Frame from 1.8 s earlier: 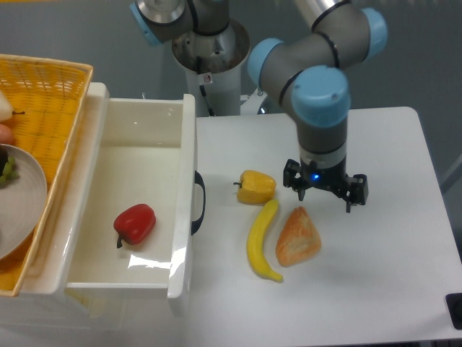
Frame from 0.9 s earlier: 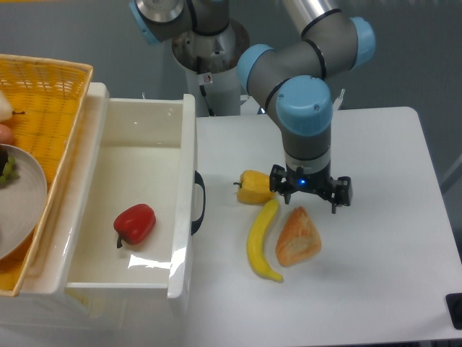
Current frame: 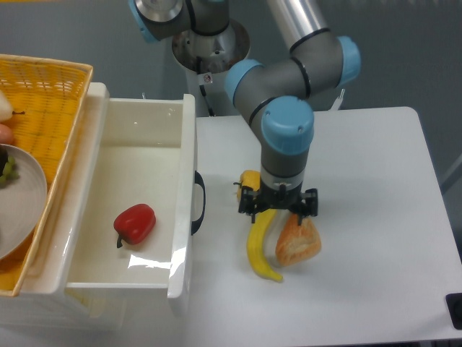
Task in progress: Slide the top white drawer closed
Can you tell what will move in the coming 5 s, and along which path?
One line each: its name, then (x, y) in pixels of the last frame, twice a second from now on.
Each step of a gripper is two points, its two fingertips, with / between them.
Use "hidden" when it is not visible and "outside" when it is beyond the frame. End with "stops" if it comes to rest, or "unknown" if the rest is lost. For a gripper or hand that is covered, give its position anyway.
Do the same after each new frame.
white drawer with black handle: (136, 199) (136, 199) (136, 199) (136, 199) (136, 199) (134, 199) (128, 201) (119, 203) (114, 202) (111, 202) (108, 201)
red bell pepper: (134, 224) (134, 224) (134, 224) (134, 224) (134, 224) (132, 225) (127, 226) (117, 228) (112, 227) (110, 226) (107, 226)
gripper: (298, 220)/(256, 219) (280, 231)/(239, 227) (273, 233)/(233, 229) (267, 233)/(226, 229) (263, 233)/(222, 228) (261, 228)/(220, 223) (255, 225)/(214, 219) (246, 227)/(204, 220) (241, 225)/(200, 218) (234, 220)/(192, 212) (230, 215)/(187, 208)

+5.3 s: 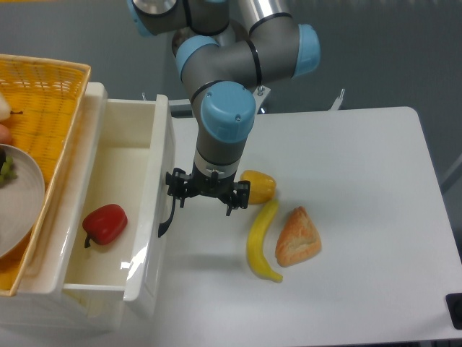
white drawer with black handle: (105, 200) (102, 200) (98, 200) (96, 200) (91, 199) (85, 199) (79, 199) (70, 199) (60, 198) (55, 198) (54, 198)
red bell pepper: (105, 225) (102, 225) (98, 225) (96, 225) (93, 224) (88, 224) (82, 223) (74, 222) (65, 222) (61, 222) hidden
gripper: (227, 211)/(184, 204) (222, 209)/(179, 202) (216, 210)/(174, 202) (215, 210)/(172, 202) (212, 207)/(169, 199) (207, 204)/(164, 196) (198, 204)/(154, 196) (189, 202)/(145, 194) (179, 201)/(134, 192) (172, 201)/(128, 192) (172, 202)/(128, 192)

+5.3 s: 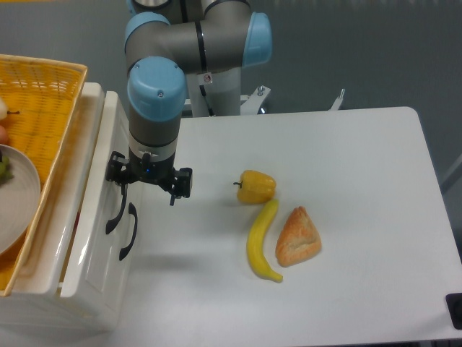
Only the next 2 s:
gripper: (171, 201)/(126, 192) (169, 201)/(125, 191) (211, 205)/(166, 198) (270, 203)/(226, 192) (328, 195)/(286, 180)

